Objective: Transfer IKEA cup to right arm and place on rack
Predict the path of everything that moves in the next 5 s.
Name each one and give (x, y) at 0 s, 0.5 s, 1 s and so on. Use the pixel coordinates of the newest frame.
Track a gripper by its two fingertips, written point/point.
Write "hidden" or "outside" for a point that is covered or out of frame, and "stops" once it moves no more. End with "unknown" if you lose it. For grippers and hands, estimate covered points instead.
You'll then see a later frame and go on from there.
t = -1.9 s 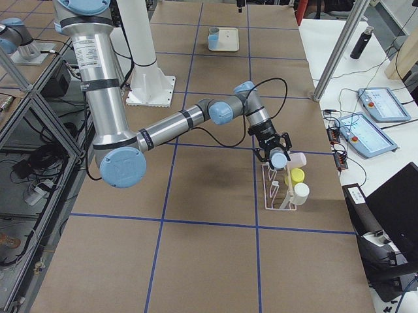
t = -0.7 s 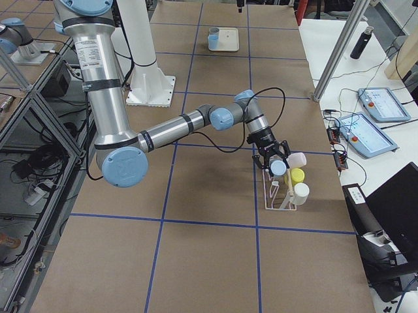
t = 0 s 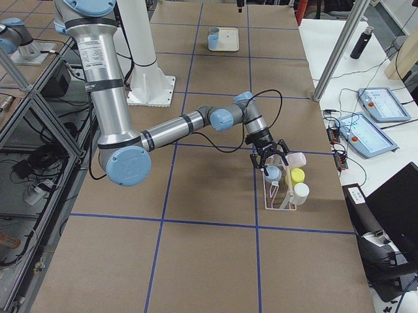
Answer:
robot's left gripper: (243, 6)/(240, 12) (243, 6)/(240, 12) (243, 5)/(241, 11) (243, 5)/(240, 10) (238, 4)/(235, 11) (228, 9)/(225, 15) (221, 18)/(218, 25) (219, 25)/(216, 30) (218, 28)/(216, 32) (216, 30)/(216, 30) (224, 19)/(224, 19)
robot's right gripper: (270, 176)/(286, 167) (273, 164)/(291, 153) (262, 137)/(281, 129) (251, 103)/(268, 106) (242, 79)/(255, 87) (235, 69)/(247, 76) stops

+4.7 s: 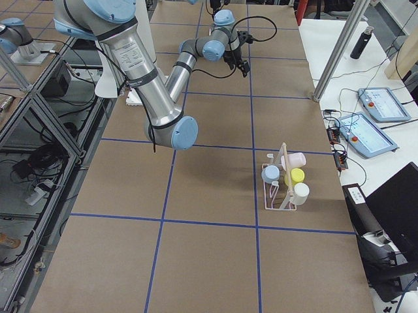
grey cup: hidden hidden hidden (240, 15) (236, 21) (233, 28) (233, 31) (233, 33) stops
robot's left gripper: (218, 26)/(218, 26) (230, 16)/(230, 16) (239, 10)/(239, 10) (235, 16)/(235, 16) (230, 27)/(230, 27) (230, 29)/(230, 29) (231, 31)/(232, 31) stops
robot's right gripper: (233, 70)/(245, 76) (232, 67)/(245, 73) (231, 61)/(243, 66) (229, 56)/(242, 61) (227, 52)/(240, 56) (224, 46)/(238, 50) (223, 44)/(236, 47) stops

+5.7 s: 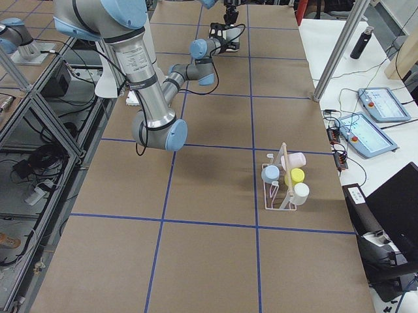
grey cup: (233, 35) (234, 37) (242, 54) (251, 74) (257, 112) (266, 131) (273, 141) (277, 145) (274, 150) (271, 154) (268, 158)
robot's left gripper: (231, 34)/(231, 34) (230, 32)/(234, 31) (235, 28)/(237, 28) (238, 23)/(237, 25) stops
robot's right gripper: (229, 42)/(238, 44) (230, 44)/(239, 46) (239, 58)/(249, 60) (246, 83)/(257, 80) (253, 122)/(266, 116) (265, 144)/(278, 136) (274, 148)/(286, 139) (277, 151)/(289, 143) (274, 156)/(286, 148) (272, 158)/(283, 150) (268, 157)/(284, 147)

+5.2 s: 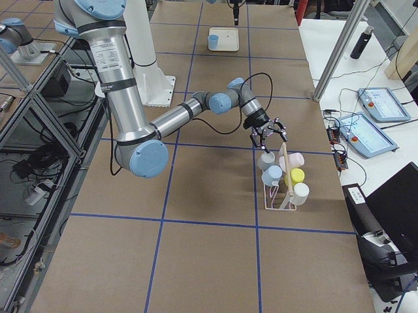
light blue cup: (213, 42) (213, 42) (213, 42) (213, 42) (213, 42) (213, 42) (213, 42) hidden hidden hidden (235, 23)
robot's left gripper: (237, 23)/(237, 25) (236, 21)/(235, 24) (235, 19)/(233, 24) (229, 23)/(226, 28) (221, 27)/(218, 33) (217, 32)/(214, 38) (216, 36)/(214, 38) (215, 36)/(215, 36) (222, 25)/(222, 25) (230, 21)/(230, 21) (234, 17)/(234, 17)
robot's right gripper: (270, 152)/(286, 141) (267, 134)/(284, 123) (252, 115)/(270, 110) (248, 84)/(262, 89) (235, 78)/(247, 86) (232, 76)/(244, 84) (232, 77)/(244, 85) (232, 77)/(244, 85) (231, 76)/(243, 84) (234, 72)/(248, 78) (230, 66)/(245, 69)

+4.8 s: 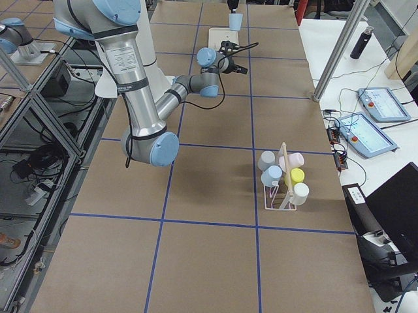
light blue cup: (235, 22) (234, 25) (233, 30) (232, 34) (231, 37) (231, 38) (231, 39) (234, 45) (242, 58) (251, 72) (258, 90)
robot's left gripper: (234, 18)/(234, 18) (232, 21)/(232, 21) (231, 27)/(231, 27) (230, 32)/(230, 32) (229, 34)/(229, 34) (230, 36)/(230, 36) (230, 36)/(230, 36) (230, 36)/(232, 34) (231, 34)/(236, 31) (237, 33)/(239, 34) (241, 27)/(240, 33)
robot's right gripper: (232, 68)/(246, 72) (228, 60)/(242, 61) (224, 54)/(239, 55) (223, 49)/(237, 50) (223, 47)/(237, 48) (223, 46)/(237, 47) (224, 46)/(237, 47) (226, 47)/(237, 48) (233, 56)/(243, 56) (244, 77)/(254, 76) (252, 100)/(265, 96)

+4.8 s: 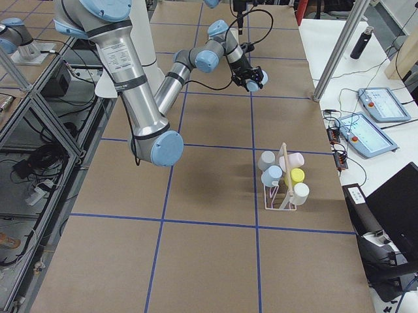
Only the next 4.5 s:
light blue cup: (257, 81) (261, 108) (267, 135) (273, 160) (276, 173) (277, 181) stops
robot's left gripper: (241, 31)/(241, 34) (241, 19)/(239, 26) stops
robot's right gripper: (250, 91)/(261, 88) (257, 120)/(271, 114) (262, 146)/(277, 138) (271, 168)/(285, 159) (276, 185)/(289, 177) (278, 189)/(290, 181) stops

